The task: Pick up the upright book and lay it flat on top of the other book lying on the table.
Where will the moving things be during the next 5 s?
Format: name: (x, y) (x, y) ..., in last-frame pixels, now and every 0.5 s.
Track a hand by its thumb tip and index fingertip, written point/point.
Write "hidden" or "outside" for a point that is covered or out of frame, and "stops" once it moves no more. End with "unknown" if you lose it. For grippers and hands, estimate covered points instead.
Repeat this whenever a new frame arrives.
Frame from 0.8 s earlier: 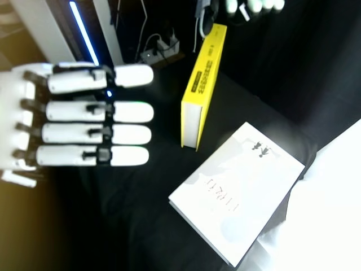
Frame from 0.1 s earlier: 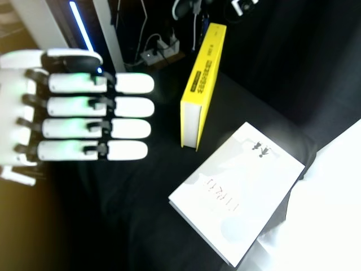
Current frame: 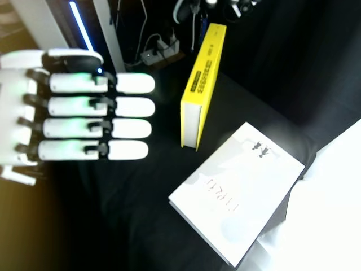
yellow book: (202, 88) (205, 88) (202, 86) (196, 78) (202, 70) (199, 75) (193, 77) (188, 69) (188, 65) (197, 77) (209, 98)
left robot hand: (102, 60)/(153, 83) (104, 64)/(155, 85) (105, 67)/(155, 87) (109, 73)/(158, 88) (110, 32)/(162, 35) (150, 10)/(194, 1) (170, 23)/(216, 14) (157, 32)/(197, 28) (152, 36)/(183, 36) (160, 43)/(193, 46) (173, 54)/(209, 56)
right robot hand: (177, 21)/(212, 6) (205, 37)/(237, 34) (206, 42)/(227, 59) (201, 33)/(224, 49) (205, 22)/(234, 34) (210, 24)/(236, 36) (207, 18)/(231, 29) (204, 10)/(227, 17) (202, 14)/(229, 13) (201, 22)/(232, 14) (198, 30)/(232, 17)

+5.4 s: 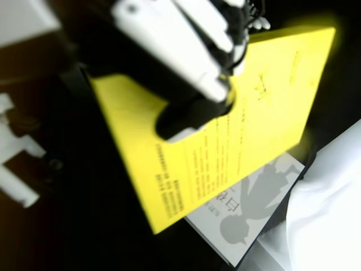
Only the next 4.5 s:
yellow book: (219, 115) (221, 132) (223, 140) (229, 152) (239, 162) (245, 164) (250, 166) (256, 172) (258, 177) (258, 177)
left robot hand: (183, 62)/(221, 65) (193, 89)/(236, 90) (201, 112)/(241, 119) (209, 132)/(239, 144) (220, 141)/(255, 153) (219, 141)/(254, 153) (218, 141)/(252, 152) (209, 133)/(254, 152) (176, 74)/(236, 87) (137, 16)/(191, 18)
right robot hand: (196, 37)/(232, 20) (195, 40)/(232, 21) (194, 41)/(231, 20) (192, 44)/(232, 18) (194, 43)/(233, 16) (194, 42)/(234, 16) (194, 41)/(235, 15) (195, 40)/(238, 14) (198, 40)/(243, 15) (200, 40)/(249, 15)

